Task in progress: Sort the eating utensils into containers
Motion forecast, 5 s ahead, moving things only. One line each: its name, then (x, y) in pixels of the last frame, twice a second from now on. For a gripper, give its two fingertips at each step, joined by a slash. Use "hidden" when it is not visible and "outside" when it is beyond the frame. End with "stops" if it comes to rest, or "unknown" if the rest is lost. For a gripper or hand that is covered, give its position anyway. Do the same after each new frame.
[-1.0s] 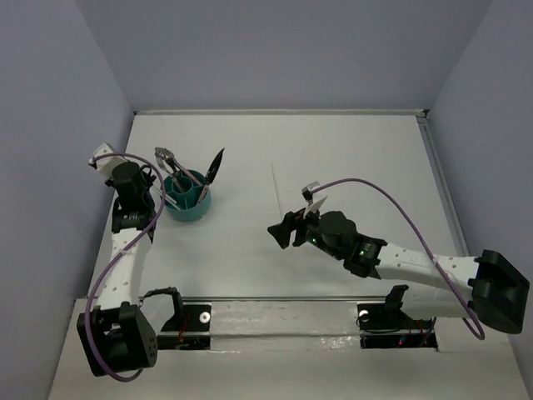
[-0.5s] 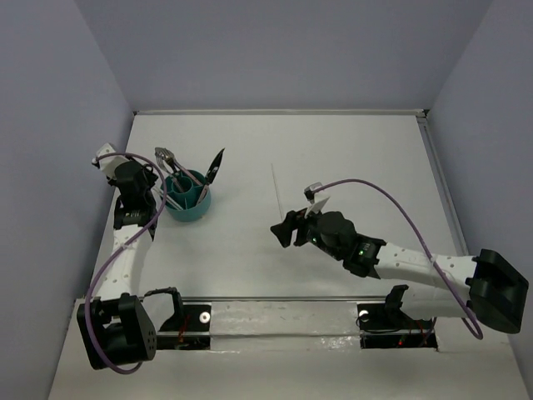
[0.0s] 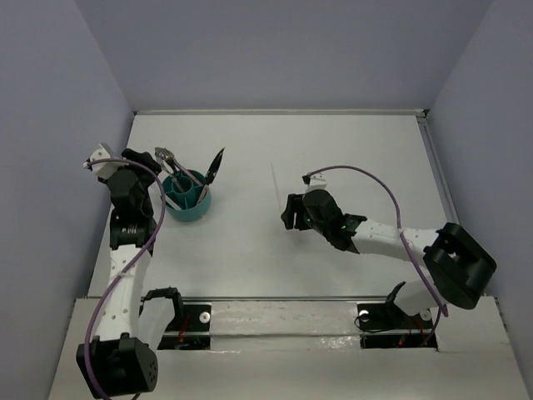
white chopstick: (277, 192) (276, 192) (271, 191) (263, 190) (256, 190) (236, 183) (180, 160) (150, 168) (151, 180) (156, 185) (157, 186)
robot's left gripper: (133, 164)/(146, 153) (160, 155)/(178, 147) (202, 158)/(217, 156) (240, 173)/(254, 175) (243, 177)/(254, 178) (246, 173)/(248, 173) (176, 147)/(177, 147) (136, 156)/(138, 155) (135, 165)/(136, 164) (141, 170)/(145, 167) (129, 167)/(149, 152)
robot's right gripper: (282, 215)/(298, 213) (279, 211)/(287, 210) (287, 211)/(287, 211) (281, 205)/(281, 205) (264, 213)/(264, 213) (260, 219)/(270, 214) (272, 225)/(287, 217) (281, 227)/(297, 219) (285, 226)/(301, 218) stops

